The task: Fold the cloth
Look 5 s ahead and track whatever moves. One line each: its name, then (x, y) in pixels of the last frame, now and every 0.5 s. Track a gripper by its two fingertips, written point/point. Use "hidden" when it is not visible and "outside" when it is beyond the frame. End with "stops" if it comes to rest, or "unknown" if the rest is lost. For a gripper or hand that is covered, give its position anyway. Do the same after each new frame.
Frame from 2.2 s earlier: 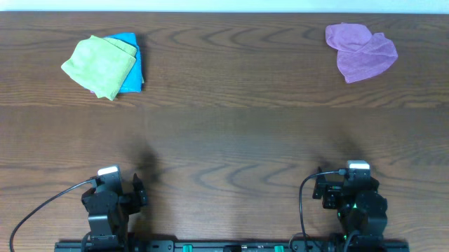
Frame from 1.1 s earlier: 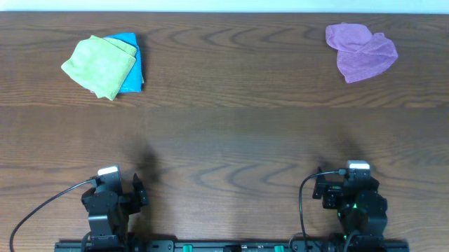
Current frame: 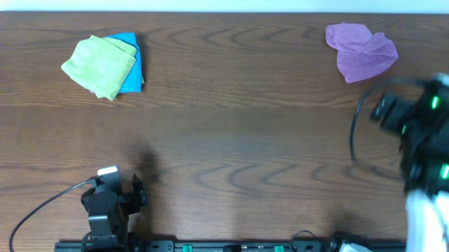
purple cloth: (362, 52) (362, 52) (362, 52) (361, 52) (361, 52) (360, 52) (341, 63) (316, 99) (288, 97) (267, 78) (260, 83)
robot's right gripper: (385, 88)/(428, 104) (375, 49)/(411, 62) (364, 45)/(396, 56) (360, 36)/(386, 48) (358, 46)/(375, 57) (363, 54)/(363, 54) (356, 40)/(356, 40) (332, 80)/(332, 80) (299, 70)/(299, 70) (273, 34)/(273, 34) (258, 90)/(260, 88)

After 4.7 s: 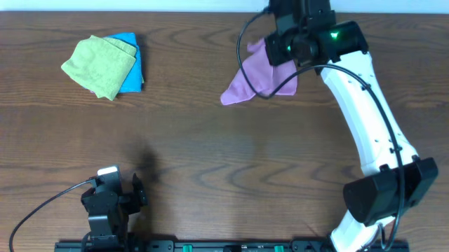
purple cloth: (262, 76) (258, 88) (253, 101) (253, 106) (253, 106) (253, 105) (255, 104) (256, 104) (256, 104) (260, 104) (267, 106)
robot's right gripper: (271, 48)/(271, 48) (233, 107)/(244, 97) (246, 92)/(264, 81) (221, 122)/(235, 110) (214, 115)/(229, 104) (213, 121)/(227, 111) (217, 119)/(230, 111) (223, 116)/(231, 111) (229, 114)/(229, 114) (246, 105)/(246, 105) (281, 114)/(281, 114)

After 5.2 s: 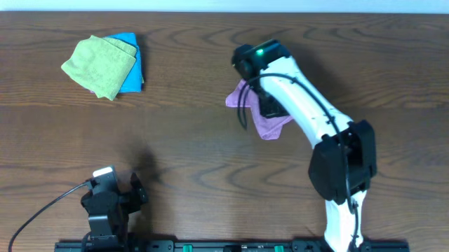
purple cloth: (269, 106) (307, 111) (343, 115) (349, 116) (349, 116) (349, 116) (349, 116) (347, 116) (314, 119) (273, 125) (273, 125)
robot's left gripper: (101, 185)/(134, 175) (118, 187)/(141, 169) (140, 187)/(155, 168) stops
robot's right gripper: (294, 112)/(294, 112) (355, 105)/(355, 105) (401, 101)/(414, 103) (345, 93)/(377, 97) (289, 120)/(316, 118) (286, 127)/(309, 126) (290, 119)/(311, 118) (302, 122)/(304, 122) (258, 123)/(258, 123) (205, 133)/(219, 124) (252, 77)/(271, 69)

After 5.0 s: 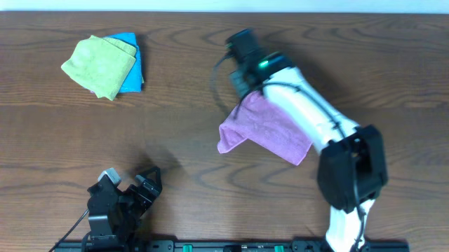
purple cloth: (273, 125) (273, 125) (273, 125) (278, 117) (288, 85) (288, 82) (254, 132) (249, 139) stops
robot's right gripper: (245, 80)/(264, 71) (280, 87)/(298, 78) (274, 99)/(289, 90) (284, 94)/(284, 94) (306, 48)/(306, 48) (289, 63)/(289, 63) (227, 136)/(227, 136) (206, 154)/(218, 136) (241, 134)/(260, 126) (233, 139)/(252, 134) (236, 138)/(247, 136)

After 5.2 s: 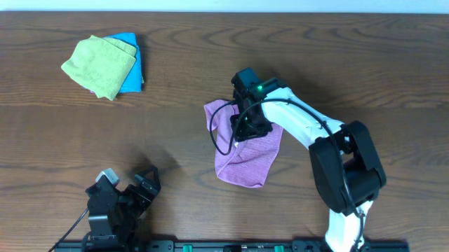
purple cloth: (247, 141) (247, 141) (238, 150) (232, 151) (227, 152) stops
robot's left gripper: (139, 187)/(155, 169) (139, 187)/(155, 169) (139, 187)/(155, 169) (139, 187)/(156, 169) (149, 191)/(170, 174) (165, 187)/(187, 167) (168, 175)/(189, 156) (172, 180)/(191, 162) (180, 174)/(191, 160) (188, 173)/(188, 173) (189, 176)/(189, 175)
robot's right gripper: (235, 140)/(248, 137) (240, 140)/(240, 140) (192, 153)/(192, 153) (170, 174)/(186, 158) (211, 141)/(235, 129) (243, 184)/(269, 177) (248, 192)/(271, 195) (247, 191)/(270, 196) (247, 191)/(270, 197) (250, 200)/(275, 207) (246, 200)/(267, 210)

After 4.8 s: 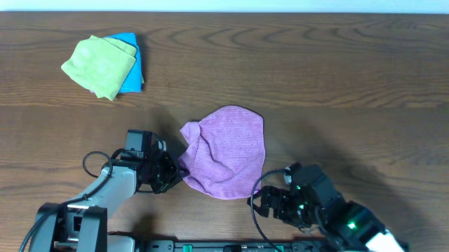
purple cloth: (226, 153) (225, 153) (224, 154) (222, 155) (221, 155) (222, 142) (223, 118) (231, 62) (233, 47) (230, 68) (220, 88)
robot's left gripper: (188, 174)/(188, 173) (190, 176)/(191, 176) (191, 179)/(192, 178) (192, 185)/(193, 185) (193, 187)/(193, 187) (186, 158)/(187, 157) (182, 104)/(183, 104) (187, 58)/(187, 58) (185, 41)/(186, 40) (184, 74)/(184, 74) (182, 106)/(183, 105)
robot's right gripper: (248, 201)/(272, 210) (241, 193)/(261, 204) (238, 185)/(252, 193) (240, 178)/(256, 186) (254, 182)/(254, 182) (263, 149)/(263, 149) (271, 95)/(271, 95) (274, 35)/(274, 35) (275, 16)/(275, 16) (271, 50)/(271, 50) (270, 80)/(270, 80)

